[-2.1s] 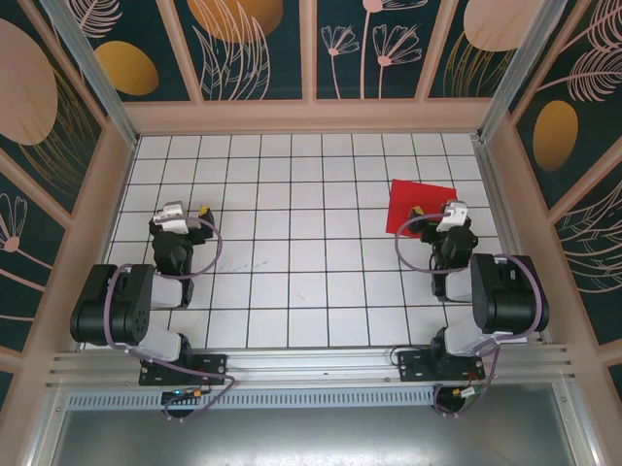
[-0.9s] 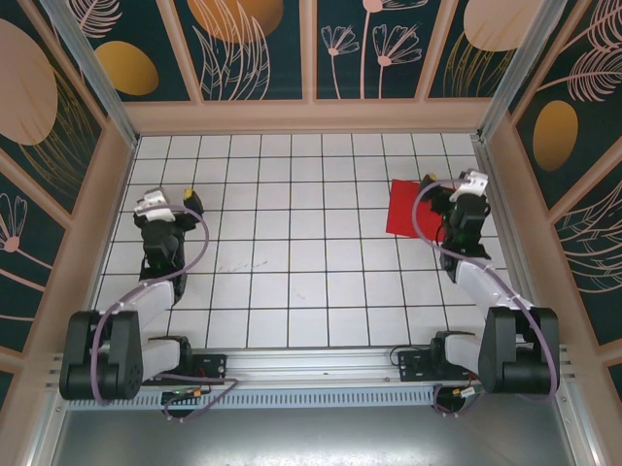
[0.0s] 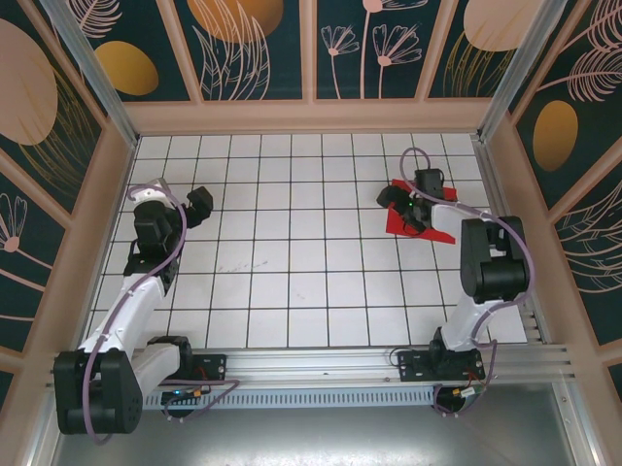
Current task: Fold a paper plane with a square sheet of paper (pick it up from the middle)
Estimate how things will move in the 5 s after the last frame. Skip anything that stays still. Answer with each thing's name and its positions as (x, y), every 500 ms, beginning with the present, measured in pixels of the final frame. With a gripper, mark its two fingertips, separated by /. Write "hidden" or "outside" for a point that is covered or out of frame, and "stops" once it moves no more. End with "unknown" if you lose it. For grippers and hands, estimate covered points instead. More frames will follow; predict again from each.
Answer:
red paper sheet: (423, 211) (393, 216) (379, 225) (366, 234) (355, 241) (354, 240) (341, 243) (328, 246) (318, 249) stops
robot's left gripper: (173, 204)/(201, 190) (176, 205)/(204, 192) (179, 206)/(206, 193) (182, 208)/(209, 195) (190, 211)/(216, 198) (208, 218)/(230, 205) (251, 229)/(268, 217) (281, 248)/(293, 237) (302, 252)/(309, 244) (302, 253)/(310, 243) (308, 246)/(310, 243)
robot's right gripper: (383, 200)/(407, 216) (350, 216)/(376, 227) (316, 245)/(347, 253) (338, 238)/(369, 239) (342, 240)/(368, 239) (347, 237)/(362, 238) (321, 233)/(326, 236) (323, 238)/(328, 244) (323, 241)/(327, 248) stops

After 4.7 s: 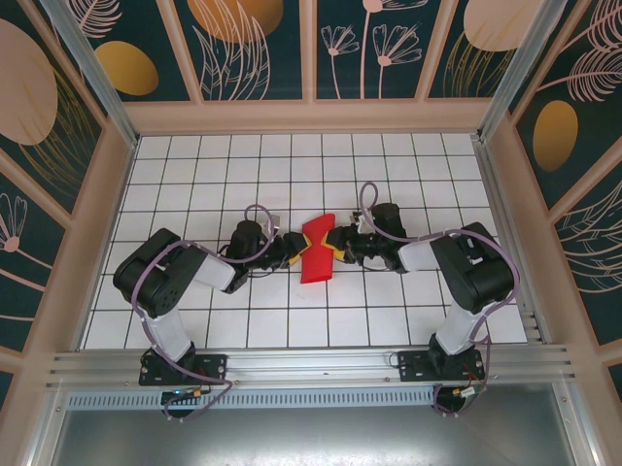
robot's left gripper: (304, 251)/(310, 243) (309, 245)/(309, 244) (313, 241)/(313, 240) (313, 244)/(315, 242) (296, 233)/(309, 225) (279, 230)/(304, 221) (300, 230)/(316, 225) (312, 236)/(319, 233) (317, 237)/(322, 235) (320, 234)/(324, 232) (318, 241)/(321, 240)
robot's right gripper: (322, 242)/(327, 249) (323, 242)/(331, 250) (330, 240)/(345, 249) (334, 242)/(345, 248) (337, 244)/(346, 249) stops

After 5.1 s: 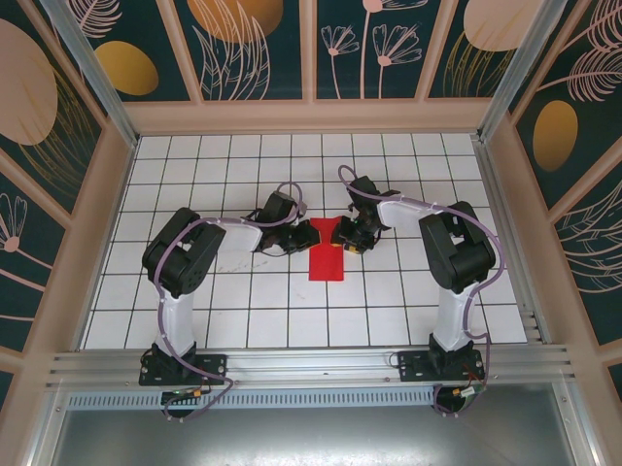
robot's right gripper: (337, 249)/(348, 253) (335, 244)/(348, 248) (338, 223)/(342, 224) (327, 237)/(327, 237) (339, 241)/(339, 241) (345, 229)/(345, 229) (340, 233)/(340, 233) (332, 222)/(332, 222) (345, 219)/(345, 219) (333, 214)/(333, 214) (350, 210)/(350, 210)

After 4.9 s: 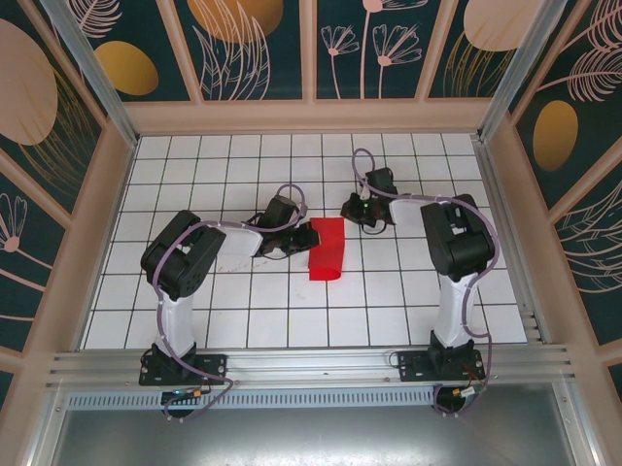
robot's right gripper: (343, 213)/(343, 213) (333, 237)/(333, 237) (334, 255)/(334, 255) (330, 259)/(330, 259) (340, 278)/(340, 278) (331, 248)/(331, 248) (335, 263)/(335, 263) (343, 249)/(343, 249) (336, 244)/(336, 244) (332, 227)/(332, 227) (356, 214)/(356, 214)

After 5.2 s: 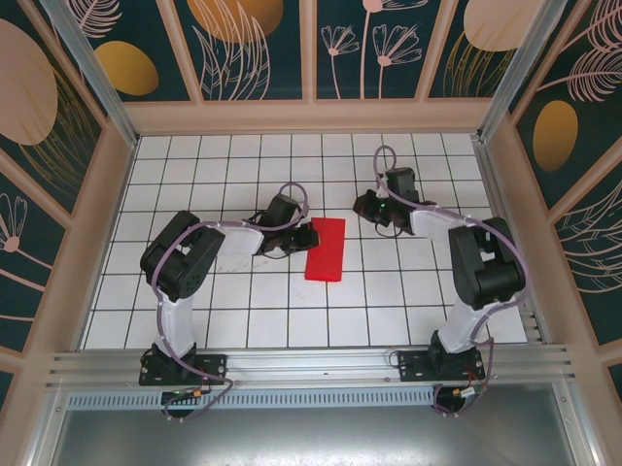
robot's left gripper: (316, 242)/(317, 242) (292, 240)/(307, 235) (291, 265)/(306, 256) (295, 269)/(309, 259) (304, 270)/(311, 262) (304, 270)/(307, 267) (304, 269)/(307, 266) (312, 262)/(316, 258) (317, 264)/(323, 257) (301, 255)/(312, 248) (308, 259)/(314, 255)
robot's right gripper: (355, 207)/(355, 207) (325, 246)/(328, 247) (328, 251)/(331, 252) (328, 250)/(331, 252) (328, 250)/(331, 252) (330, 244)/(333, 246) (326, 257)/(328, 258) (325, 261)/(327, 262) (326, 261)/(327, 262) (326, 261)/(328, 262) (332, 248)/(334, 248)

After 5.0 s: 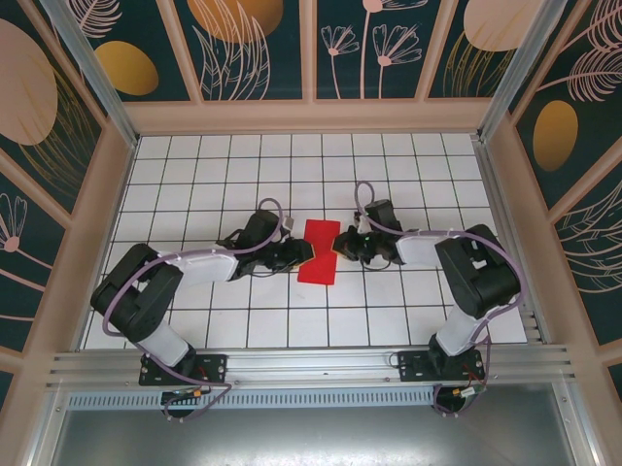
robot's left gripper: (308, 259)/(314, 255) (334, 256)/(334, 255) (341, 253)/(342, 253) (339, 259)/(339, 259) (337, 269)/(338, 269) (337, 279)/(337, 279) (333, 280)/(337, 279) (297, 266)/(312, 259) (297, 274)/(313, 266) (302, 273)/(318, 265) (299, 269)/(316, 261)
robot's right gripper: (332, 248)/(333, 249) (334, 231)/(334, 231) (335, 235)/(335, 235) (336, 236)/(336, 236) (336, 236)/(336, 236) (336, 236)/(336, 236) (336, 235)/(336, 235) (331, 230)/(333, 230) (334, 236)/(336, 237) stops

